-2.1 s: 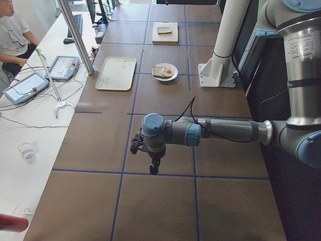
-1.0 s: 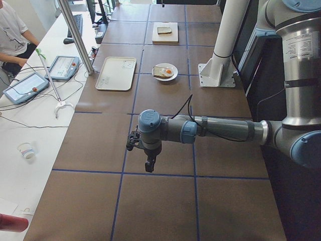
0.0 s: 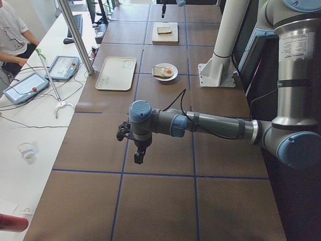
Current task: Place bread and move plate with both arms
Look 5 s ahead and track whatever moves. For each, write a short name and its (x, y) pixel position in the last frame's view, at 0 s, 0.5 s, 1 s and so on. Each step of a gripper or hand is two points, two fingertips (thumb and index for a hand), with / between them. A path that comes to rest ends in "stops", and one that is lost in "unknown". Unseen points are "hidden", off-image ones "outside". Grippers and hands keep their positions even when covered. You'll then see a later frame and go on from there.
plain bread slice: (165, 31) (165, 31) (165, 31) (165, 31) (165, 31) (165, 31) (165, 31) (165, 31) (161, 34) (156, 37) (155, 47)
right gripper: (162, 18)/(163, 16) (164, 23)/(164, 21) (165, 27)/(165, 25) (165, 29)/(165, 26) (166, 29)/(166, 27) (166, 29)/(166, 27) (166, 29)/(166, 27) (166, 29)/(166, 27) (162, 30)/(162, 29) (158, 32)/(158, 31) (156, 43)/(156, 41)
hand on the left: (27, 61)/(24, 66) (31, 57)/(30, 62) (33, 56)/(34, 59) (32, 57)/(32, 61) stops

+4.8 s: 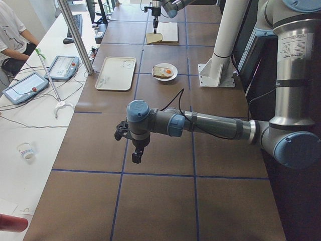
plain bread slice: (154, 38) (156, 56) (162, 68) stops
left gripper: (136, 163)/(138, 160) (136, 163)/(138, 160) (136, 163)/(138, 160) (135, 162)/(138, 160) (132, 160)/(135, 157) (129, 157)/(132, 154) (127, 153)/(130, 151) (130, 141)/(133, 138) (138, 124)/(140, 121) (151, 101)/(152, 98) (165, 78)/(165, 75)
right gripper: (155, 34)/(155, 32) (157, 51)/(157, 50) (163, 63)/(164, 61) (164, 64)/(165, 63) (160, 55)/(160, 54) (155, 45)/(155, 43) (152, 35)/(152, 33) (158, 17)/(159, 15) (162, 7)/(162, 5) outside outside
hand on the right: outside outside (26, 30)/(32, 33) (6, 7)/(7, 4) (6, 7)/(7, 3) (9, 8)/(9, 4) (10, 9)/(10, 5) (8, 8)/(7, 4) (9, 9)/(8, 6) (14, 12)/(16, 10) (19, 14)/(23, 15)

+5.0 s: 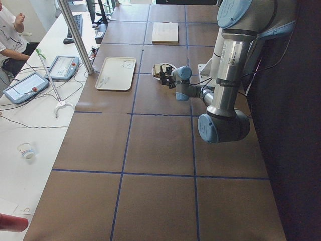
plain bread slice: (164, 69) (163, 69) (163, 69) (161, 67) (157, 63) (153, 59) (143, 60) (131, 64) (118, 67) (113, 69) (113, 69)
white round plate: (165, 72) (165, 72) (165, 72) (163, 70) (159, 66) (155, 62) (145, 64) (132, 67) (120, 70) (115, 72) (115, 72)
toast with fried egg: (163, 72) (163, 72) (163, 72) (161, 70) (157, 66) (153, 63) (143, 64) (131, 67) (118, 71) (114, 72) (114, 73)
left gripper: (166, 76)/(166, 73) (167, 77)/(167, 74) (167, 78)/(167, 75) (166, 77)/(166, 74) (163, 74)/(163, 71) (160, 70)/(160, 67) (150, 71)/(150, 68) (138, 73)/(138, 70) (126, 76)/(126, 73) (123, 76)/(123, 73) (127, 74)/(127, 71)
hand on the right: (20, 15)/(24, 15) (27, 25)/(30, 26) (34, 35)/(37, 37) (38, 40)/(40, 42) outside outside outside outside outside outside outside

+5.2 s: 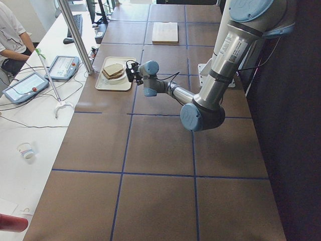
left gripper: (128, 74)/(128, 71) (129, 103)/(130, 100) (129, 131)/(132, 130) (137, 150)/(139, 148) (148, 165)/(149, 163) (158, 181)/(159, 178) (159, 182)/(160, 179) stops
hand on the left: (32, 57)/(32, 61) (32, 57)/(32, 61) (32, 57)/(32, 61) (32, 57)/(32, 61) (32, 57)/(32, 61) (32, 57)/(32, 61) (32, 57)/(32, 61) (32, 57)/(32, 61) (32, 57)/(32, 61) (31, 52)/(33, 56) (29, 38)/(36, 39)

